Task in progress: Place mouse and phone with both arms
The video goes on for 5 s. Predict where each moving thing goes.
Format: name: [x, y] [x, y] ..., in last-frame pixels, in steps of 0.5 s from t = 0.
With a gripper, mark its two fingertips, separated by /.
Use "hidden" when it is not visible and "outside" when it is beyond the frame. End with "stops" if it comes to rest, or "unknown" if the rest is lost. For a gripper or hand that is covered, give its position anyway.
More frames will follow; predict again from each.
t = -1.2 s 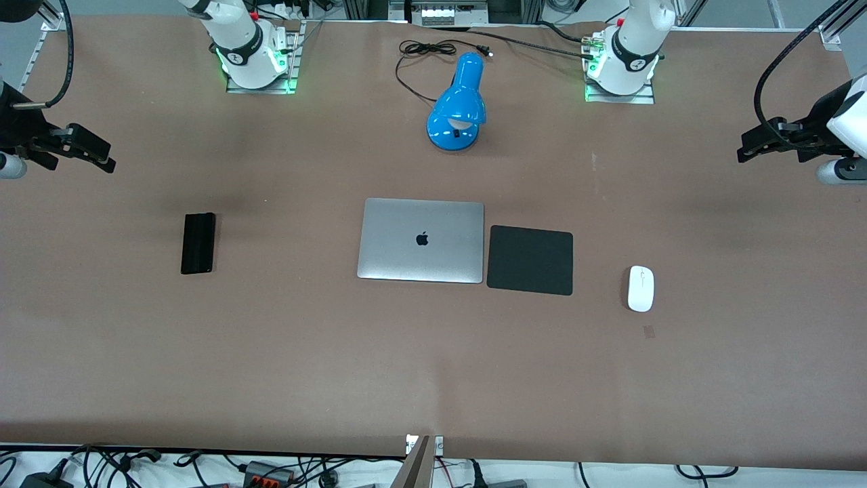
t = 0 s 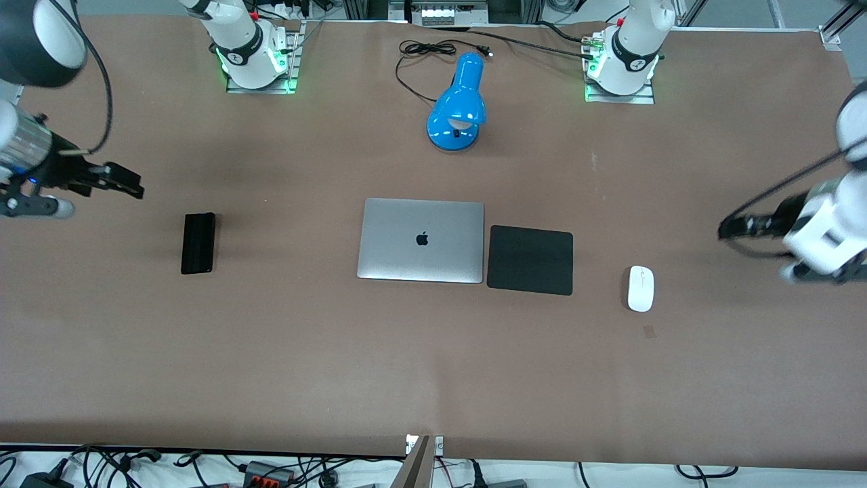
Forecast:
black smartphone: [198, 243] [198, 243] [198, 243] [198, 243] [198, 243] [198, 242] [199, 241] [204, 240] [239, 239] [274, 237] [311, 239]
white computer mouse: [641, 289] [641, 289] [641, 289] [641, 289] [641, 289] [641, 289] [640, 290] [634, 288] [589, 275] [544, 261] hidden
robot's left gripper: [721, 234]/[769, 233] [658, 277]/[699, 284] [639, 287]/[675, 299] [630, 286]/[665, 298] [625, 286]/[660, 298] [625, 286]/[657, 297] [629, 288]/[652, 296] [624, 289]/[647, 297] [562, 276]/[586, 280] [530, 263]/[554, 266] [523, 259]/[547, 263]
robot's right gripper: [92, 193]/[140, 195] [139, 218]/[179, 220] [163, 238]/[198, 241] [175, 239]/[208, 241] [178, 240]/[211, 242] [181, 240]/[213, 240] [184, 239]/[212, 239] [186, 236]/[213, 235] [195, 238]/[223, 235] [257, 235]/[286, 236] [296, 233]/[324, 237]

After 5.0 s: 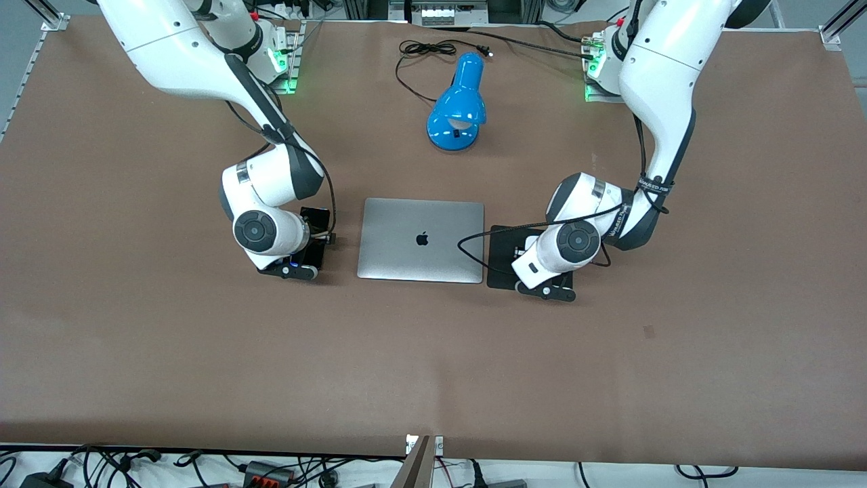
robot's left gripper: [523, 259]/[547, 263] [529, 258]/[566, 263] [654, 211]/[703, 208] [748, 188]/[801, 181] [733, 184]/[784, 178] [759, 185]/[811, 175] [755, 162]/[809, 153] stops
robot's right gripper: [296, 233]/[324, 237] [305, 232]/[333, 237] [311, 233]/[338, 237] [312, 233]/[344, 239] [275, 228]/[315, 235] [189, 239]/[233, 246] [74, 234]/[124, 237] [16, 217]/[74, 220] [49, 197]/[103, 199] [54, 179]/[107, 181] [50, 174]/[104, 175]

